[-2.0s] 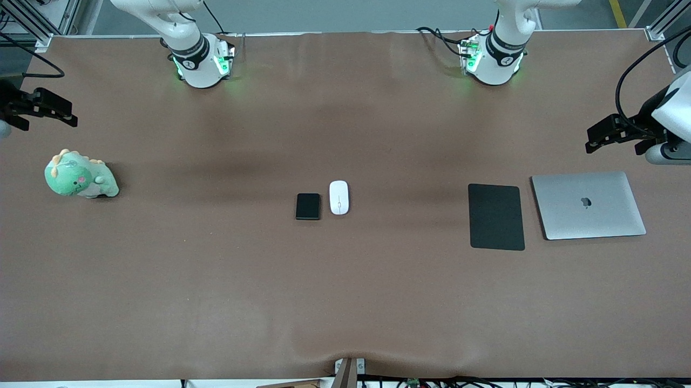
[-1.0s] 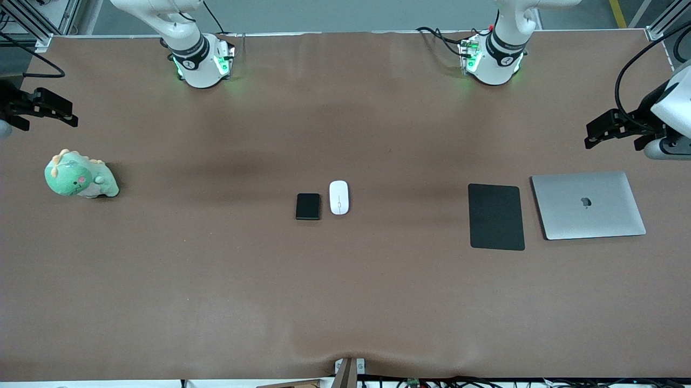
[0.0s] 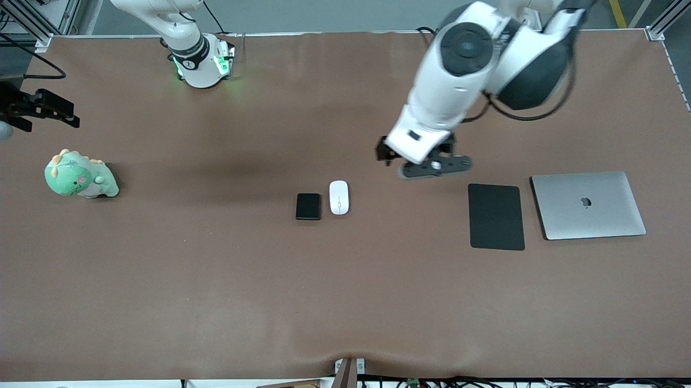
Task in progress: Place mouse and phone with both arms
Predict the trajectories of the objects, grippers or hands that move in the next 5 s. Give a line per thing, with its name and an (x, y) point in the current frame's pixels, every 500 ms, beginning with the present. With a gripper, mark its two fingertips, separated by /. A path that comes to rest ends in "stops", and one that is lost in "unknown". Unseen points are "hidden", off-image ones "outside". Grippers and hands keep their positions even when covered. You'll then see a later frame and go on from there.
white computer mouse: (339, 197) (339, 197) (339, 197) (339, 197) (339, 197) (340, 198) (389, 187) (443, 174) (495, 162) (511, 172) (527, 181)
robot's left gripper: (387, 162)/(425, 157) (319, 149)/(354, 143) (319, 177)/(350, 170) (325, 195)/(352, 191) (327, 198)/(354, 194) (331, 199)/(348, 197) (325, 195)/(345, 191) (394, 162)/(418, 156) (485, 168)/(510, 160) (555, 159)/(580, 154) (533, 177)/(555, 177)
robot's right gripper: (34, 128)/(78, 124) (42, 134)/(84, 130) (50, 136)/(91, 132) (64, 140)/(103, 135) (74, 146)/(112, 141) (87, 147)/(124, 141) (112, 153)/(148, 149) (158, 162)/(193, 158) (207, 178)/(241, 174) (244, 189)/(276, 186) (272, 196)/(302, 194)

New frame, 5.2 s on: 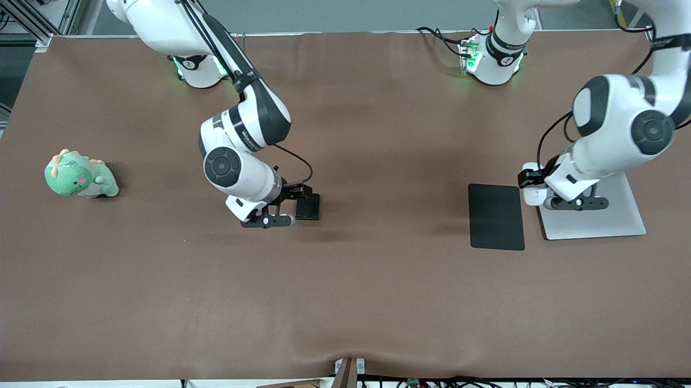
white computer mouse: (532, 184) (511, 206) (503, 217) stops
small black phone: (309, 206) (309, 206) (309, 206) (309, 206) (309, 206) (308, 206) (286, 208) (260, 208) (222, 203) (183, 202) (162, 200)
robot's left gripper: (522, 185)/(543, 185) (501, 210)/(519, 210) (493, 219)/(512, 219) (505, 221)/(536, 222) (546, 175)/(584, 176) (572, 146)/(615, 146) (574, 142)/(617, 143) (573, 142)/(616, 143) (580, 143)/(623, 143) stops
robot's right gripper: (276, 198)/(306, 196) (287, 204)/(316, 204) (291, 207)/(318, 207) (294, 207)/(321, 209) (294, 207)/(321, 209) (296, 207)/(319, 209) (276, 207)/(299, 211) (248, 206)/(272, 211) (208, 203)/(231, 207) (171, 204)/(194, 207) (149, 202)/(171, 203)

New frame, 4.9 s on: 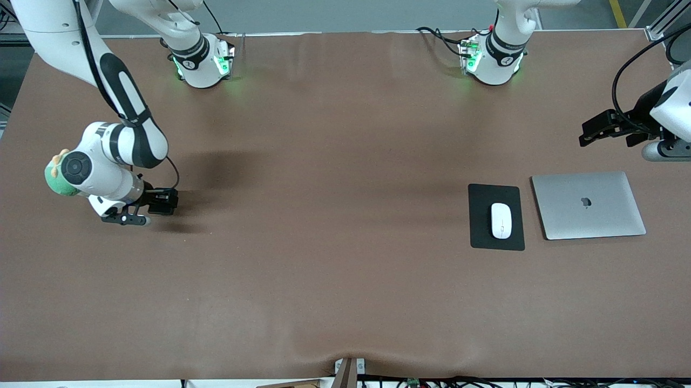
robot's right gripper: (152, 203)/(175, 204) (150, 197)/(172, 199) (147, 195)/(168, 196) (143, 196)/(169, 197) (133, 199)/(160, 200) (117, 194)/(147, 194) (94, 193)/(128, 190) (64, 184)/(104, 180) (27, 135)/(72, 132) (37, 105)/(80, 105) (33, 106)/(76, 106)

